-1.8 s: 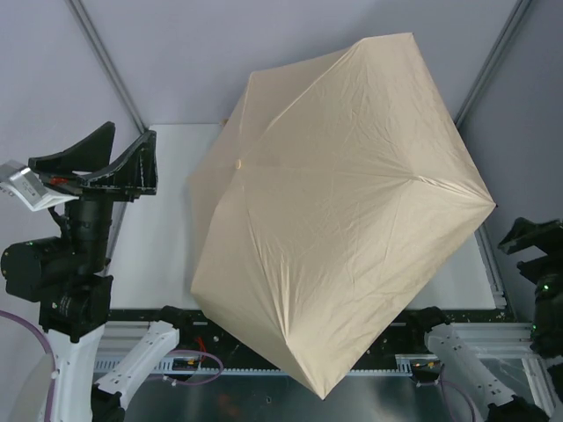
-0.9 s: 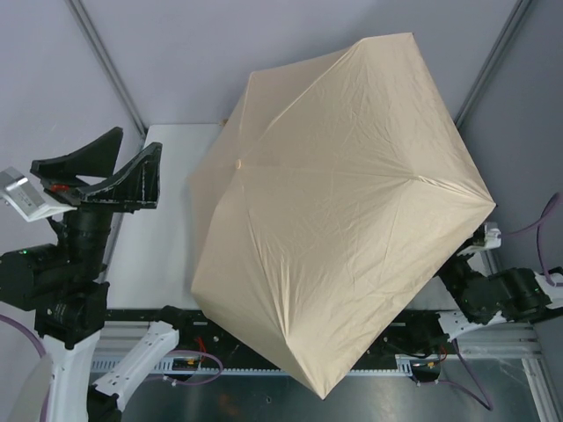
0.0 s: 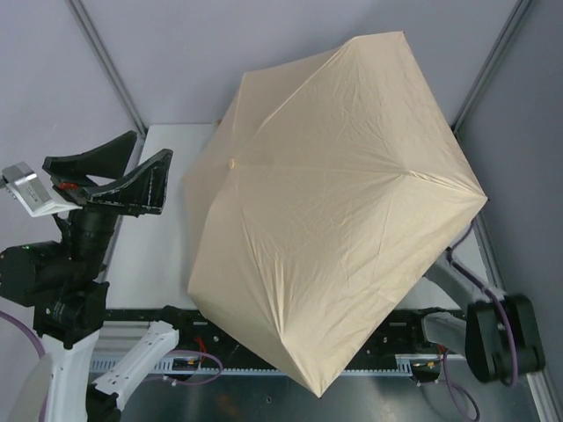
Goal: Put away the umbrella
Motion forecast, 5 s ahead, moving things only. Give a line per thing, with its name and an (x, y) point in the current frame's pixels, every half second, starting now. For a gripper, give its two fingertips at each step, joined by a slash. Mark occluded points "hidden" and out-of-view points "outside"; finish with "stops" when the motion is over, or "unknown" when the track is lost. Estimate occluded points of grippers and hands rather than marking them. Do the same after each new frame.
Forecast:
beige umbrella with black lining: (325, 204) (325, 204) (292, 165) (363, 98) (384, 87) (380, 95) (386, 100) (375, 91) (392, 104) (401, 116) (379, 108)
robot's left gripper: (137, 128)/(169, 144) (160, 121)/(192, 137) (164, 117)/(196, 132) (82, 137)/(119, 157) (240, 192)/(258, 202) (298, 247)/(310, 259) (300, 245)/(311, 259) (291, 222)/(307, 236) (310, 234)/(310, 234) (291, 225)/(291, 225) (288, 232)/(288, 232)
robot's right gripper: (347, 213)/(369, 214) (301, 211)/(317, 194) (285, 211)/(286, 210) (327, 181)/(327, 182) (298, 183)/(299, 183) (293, 186)/(294, 186) (294, 185)/(295, 185) (296, 185)/(297, 185) (291, 182)/(291, 182) (303, 162)/(312, 168) (303, 156)/(304, 157)

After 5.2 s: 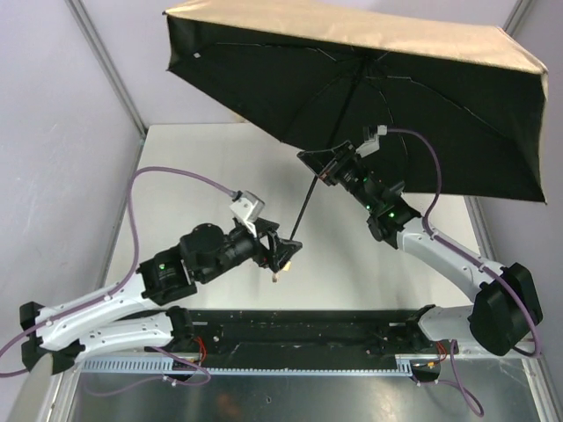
beige umbrella with black lining: (368, 104) (338, 109) (338, 99) (356, 110) (336, 107) (336, 106) (335, 113) (334, 118) (333, 118) (330, 118) (329, 114)
robot's left gripper: (279, 225)/(301, 242) (310, 222)/(320, 237) (311, 233)/(311, 233) (300, 229)/(301, 230) (292, 221)/(306, 231) (307, 225)/(308, 227) (292, 221)/(293, 222) (291, 224)/(292, 225) (291, 225)/(292, 226) (288, 221)/(289, 222) (287, 223)/(288, 224)
robot's right gripper: (299, 153)/(300, 153) (296, 153)/(296, 152) (287, 156)/(287, 155) (287, 154)/(295, 156) (285, 149)/(285, 149) (278, 151)/(279, 151) (294, 128)/(301, 134) (303, 92)/(313, 101) (317, 83)/(325, 92) (312, 78)/(321, 88) (309, 79)/(320, 89)

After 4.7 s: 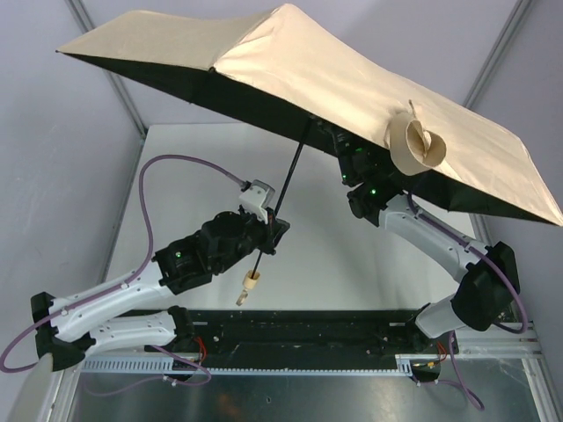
beige umbrella with black lining: (327, 116) (330, 112) (324, 106) (318, 107) (336, 121) (339, 131) (345, 133) (351, 142) (346, 155) (323, 180) (339, 178)
robot's left gripper: (287, 222)/(288, 223) (288, 224)/(289, 225) (287, 221)/(289, 221) (285, 215)/(286, 216) (278, 230)/(279, 230) (290, 209)/(300, 214) (300, 241)/(311, 248) (297, 248)/(297, 248) (284, 264)/(284, 264) (282, 246)/(282, 246) (297, 194)/(317, 204)
robot's right gripper: (308, 79)/(319, 90) (329, 73)/(335, 81) (318, 69)/(325, 76) (310, 73)/(311, 74) (308, 126)/(308, 127) (308, 136)/(308, 137) (328, 122)/(328, 124) (331, 131)/(332, 133) (320, 149)/(320, 150) (293, 183)/(293, 185) (310, 179)/(310, 180)

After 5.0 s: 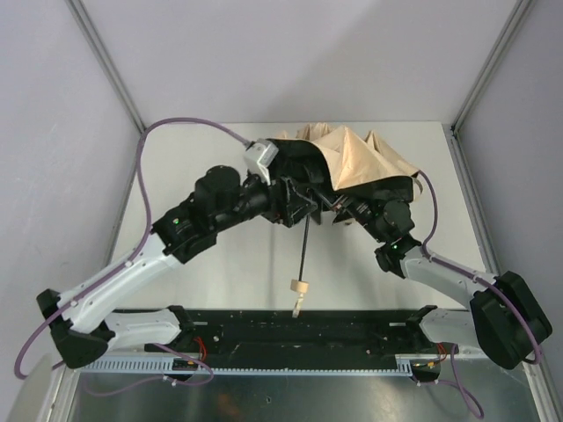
beige umbrella with black lining: (341, 178) (348, 167) (349, 173) (350, 179) (355, 183) (344, 185) (331, 205) (327, 210) (327, 209) (327, 209) (321, 213)
robot's left gripper: (296, 194)/(317, 204) (309, 229)/(327, 241) (312, 230)/(312, 230) (301, 242)/(301, 242) (300, 242)/(303, 243) (265, 215)/(279, 244) (265, 167)/(286, 183) (274, 187)/(294, 198) (262, 194)/(284, 197) (265, 210)/(283, 209) (292, 205)/(307, 211)
robot's right gripper: (311, 179)/(311, 180) (325, 166)/(325, 167) (324, 163)/(325, 164) (321, 179)/(321, 180) (325, 184)/(326, 185) (328, 188)/(329, 186) (326, 212)/(326, 209) (320, 213)/(320, 209) (320, 210)/(320, 207) (322, 209)/(323, 206) (314, 217)/(315, 214)

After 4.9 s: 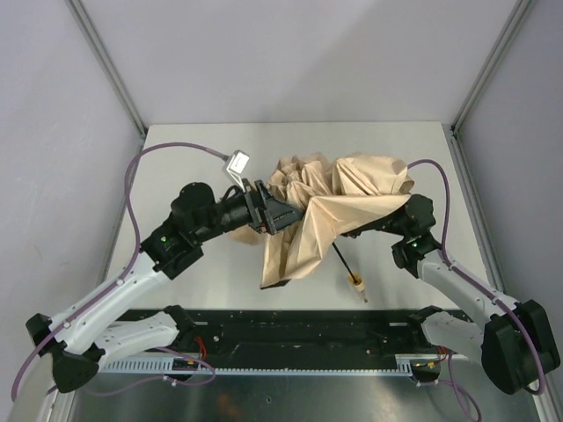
beige umbrella with black lining: (322, 213) (315, 216) (312, 216) (310, 215) (306, 214) (274, 189) (276, 196) (278, 205) (280, 209) (286, 217) (284, 212)
robot's left gripper: (290, 207)/(306, 210) (287, 196)/(302, 205) (288, 186)/(306, 190) (295, 182)/(307, 182) (287, 187)/(288, 187) (247, 164)/(247, 164) (257, 174)/(257, 174) (265, 182)/(265, 182) (265, 178)/(265, 178) (271, 181)/(272, 181) (268, 177)/(268, 177)
robot's right gripper: (315, 217)/(315, 214) (312, 219)/(312, 216) (307, 225)/(308, 221) (301, 226)/(302, 222) (301, 232)/(311, 216) (321, 238)/(339, 226) (315, 220)/(327, 200) (287, 240)/(292, 222) (275, 265)/(276, 255) (237, 280)/(240, 261) (245, 312)/(257, 278)

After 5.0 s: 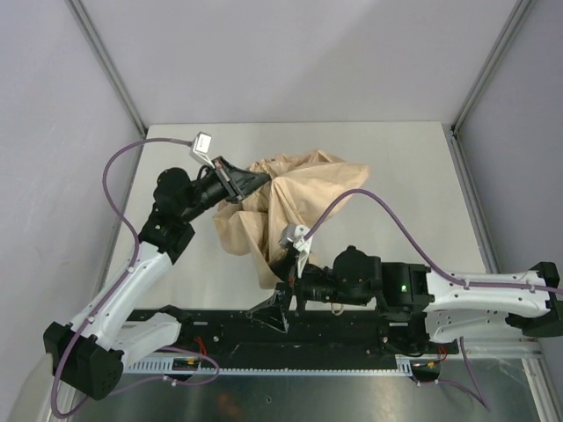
beige umbrella with black lining: (283, 211) (267, 212) (251, 216) (245, 218) (243, 211) (245, 209) (251, 200) (259, 188) (265, 187) (271, 186) (273, 188)
robot's left gripper: (267, 175)/(267, 175) (253, 172)/(254, 172) (232, 185)/(233, 185) (231, 193)/(232, 192) (225, 178)/(226, 177) (227, 180)/(227, 179) (227, 175)/(227, 174) (238, 158)/(239, 158) (244, 158)/(244, 158) stops
robot's right gripper: (247, 310)/(260, 277) (294, 244)/(318, 219) (291, 274)/(313, 245) (265, 275)/(287, 250) (286, 262)/(310, 240) (273, 253)/(286, 240) (273, 255)/(283, 243) (307, 262)/(317, 241) (293, 252)/(297, 240) (282, 252)/(284, 241) (279, 246)/(280, 239)

